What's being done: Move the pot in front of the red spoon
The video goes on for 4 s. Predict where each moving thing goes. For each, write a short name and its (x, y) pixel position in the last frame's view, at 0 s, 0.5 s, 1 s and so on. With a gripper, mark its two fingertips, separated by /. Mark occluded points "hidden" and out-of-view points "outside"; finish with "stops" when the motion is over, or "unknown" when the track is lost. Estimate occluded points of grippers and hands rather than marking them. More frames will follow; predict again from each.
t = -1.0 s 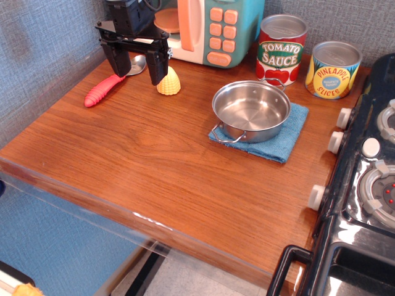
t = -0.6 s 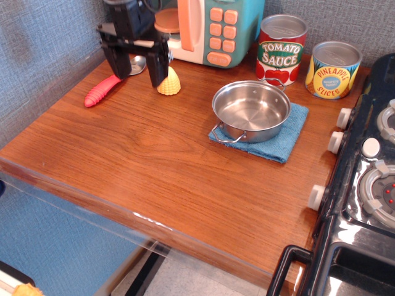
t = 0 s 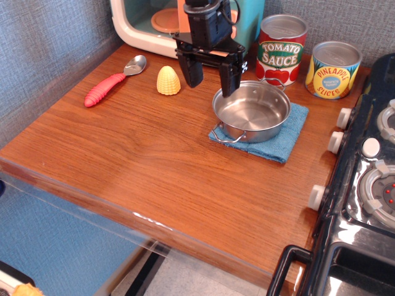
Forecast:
steel pot with two handles: (251, 112) (251, 112) (252, 112) (247, 105) (179, 89) (126, 101) (104, 120) (101, 123) (101, 123)
black robot gripper: (194, 86)/(228, 95) (207, 103)/(238, 113) (214, 113)/(225, 117) (207, 105)/(217, 109) (139, 92)/(150, 96) (89, 104)/(99, 108) (72, 118)/(82, 123) (58, 110)/(78, 117) (44, 86)/(78, 97)

